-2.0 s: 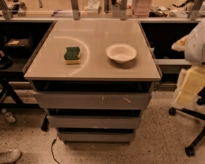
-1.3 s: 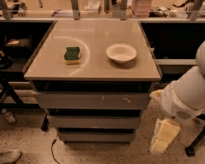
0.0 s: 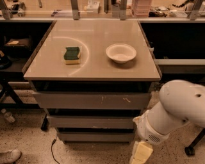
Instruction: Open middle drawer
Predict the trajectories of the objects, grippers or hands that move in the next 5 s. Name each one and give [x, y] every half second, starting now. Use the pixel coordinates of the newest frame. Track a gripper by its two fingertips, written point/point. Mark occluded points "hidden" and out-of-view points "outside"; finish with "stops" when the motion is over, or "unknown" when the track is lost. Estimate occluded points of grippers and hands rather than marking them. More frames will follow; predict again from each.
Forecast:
robot gripper: [133, 120]/[133, 163] [126, 123]/[125, 163] [119, 127]/[116, 163] [115, 124]/[111, 158] [111, 122]/[107, 153] [108, 120]/[103, 149] [108, 120]/[103, 148] [109, 118]/[104, 144] [110, 116]/[105, 140] [110, 118]/[106, 143] [111, 119]/[106, 146]

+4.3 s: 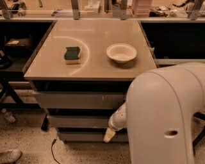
gray drawer: [94, 120] [94, 120] [94, 120] [94, 123] [94, 128] [94, 131] [94, 131] [94, 131] [94, 131] [93, 132] [93, 133]
robot gripper: [110, 117]/[105, 141] [111, 119]/[106, 145] [111, 119]/[106, 146] [114, 125]/[109, 153] [117, 132]/[113, 163] [120, 136]/[117, 163] [117, 133]/[114, 163] [117, 134]/[116, 163] [123, 138]/[124, 163] [124, 141]/[126, 163] [126, 143]/[128, 163]

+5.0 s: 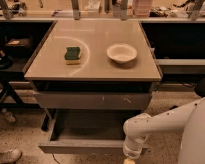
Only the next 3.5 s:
gray drawer: [93, 133] [93, 136] [93, 138] [93, 139] [92, 141] [92, 143] stops
robot gripper: [126, 143]/[128, 163] [129, 148]/[131, 163] [132, 152]/[135, 163] [133, 152]/[135, 163] [136, 157]/[139, 163] [138, 160]/[142, 163] [140, 160]/[144, 163] outside

